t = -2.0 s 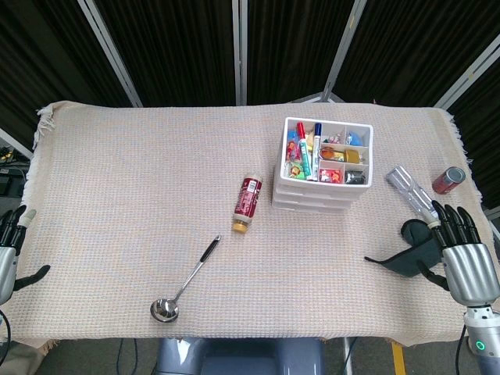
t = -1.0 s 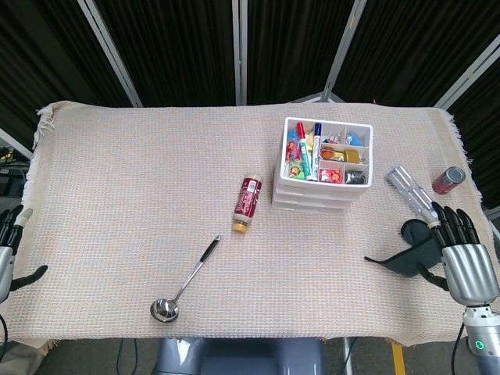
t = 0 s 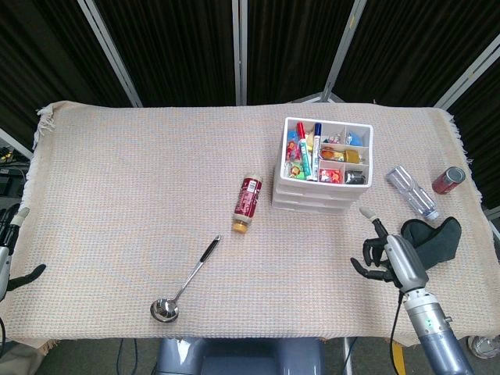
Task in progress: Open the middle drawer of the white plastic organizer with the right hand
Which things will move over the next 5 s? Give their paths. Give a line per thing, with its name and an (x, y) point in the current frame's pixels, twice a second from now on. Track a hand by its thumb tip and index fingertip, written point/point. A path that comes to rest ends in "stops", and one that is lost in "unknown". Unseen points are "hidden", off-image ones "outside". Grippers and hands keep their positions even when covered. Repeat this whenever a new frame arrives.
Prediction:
clear plastic drawer: (319, 177) (319, 177) (319, 177) (319, 177) (319, 177) (319, 177) (319, 177) (317, 177) (316, 178) (315, 183) (315, 190)
right hand: (352, 259)/(361, 209) (320, 250)/(330, 205) (309, 240)/(321, 202) (303, 235)/(318, 199) (301, 230)/(314, 196) (299, 226)/(308, 195) (298, 223)/(308, 195) (297, 217)/(304, 193) (295, 221)/(304, 198) (293, 228)/(301, 203) (292, 238)/(298, 211)

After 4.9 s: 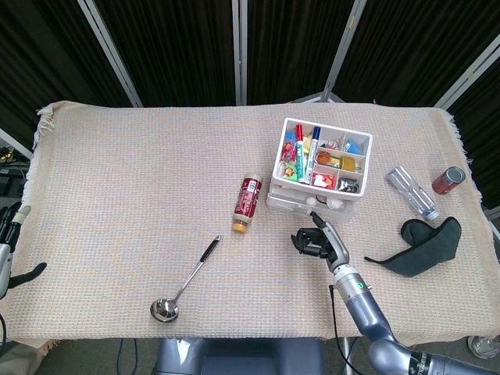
clear plastic drawer: (315, 189) (316, 193) (316, 195) (316, 195) (316, 195) (314, 198) (312, 207) (310, 214) stops
white pom-pom keychain: (332, 202) (333, 205) (333, 206) (333, 206) (333, 206) (332, 210) (329, 218) (328, 226) stops
small white ball: (311, 201) (313, 207) (314, 208) (315, 208) (317, 209) (315, 214) (307, 222) (289, 227) (273, 225) (278, 226) (280, 227)
right hand: (291, 236)/(298, 210) (292, 245)/(298, 215) (293, 255)/(299, 219) (308, 251)/(313, 211) (323, 241)/(326, 212) (323, 244)/(327, 217) (322, 253)/(325, 228) (320, 262)/(324, 236) (320, 265)/(324, 237) (320, 268)/(321, 230) (330, 261)/(329, 217)

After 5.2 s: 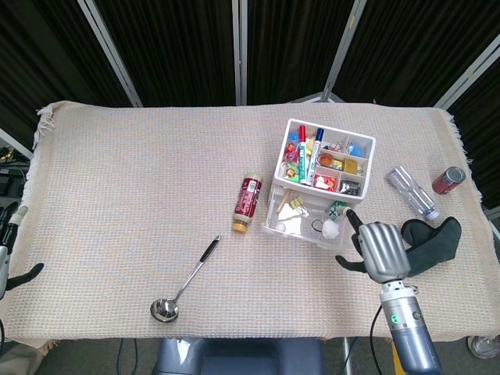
white pom-pom keychain: (328, 228) (328, 228) (328, 228) (328, 228) (328, 229) (328, 230) (326, 227) (324, 226) (325, 225) (336, 219) (378, 206)
right hand: (337, 256)/(336, 209) (336, 244)/(330, 216) (333, 238)/(330, 217) (331, 237)/(328, 219) (330, 240)/(325, 221) (332, 241)/(327, 223) (323, 236)/(322, 222) (322, 234)/(320, 223) (322, 231)/(321, 222) (334, 226)/(334, 217) (374, 214)/(376, 205)

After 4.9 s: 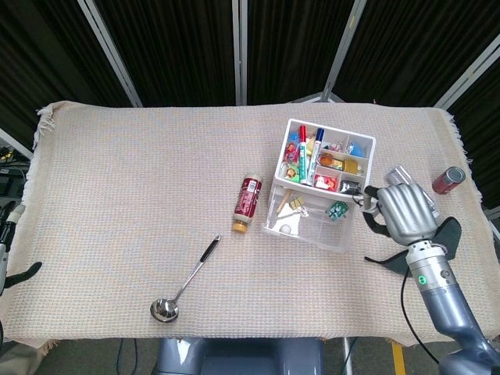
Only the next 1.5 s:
white pom-pom keychain: (369, 205) (400, 214) (390, 235) (370, 250)
right hand: (365, 213)/(366, 205) (394, 220)/(397, 212) (397, 232)/(400, 219) (397, 237)/(398, 214)

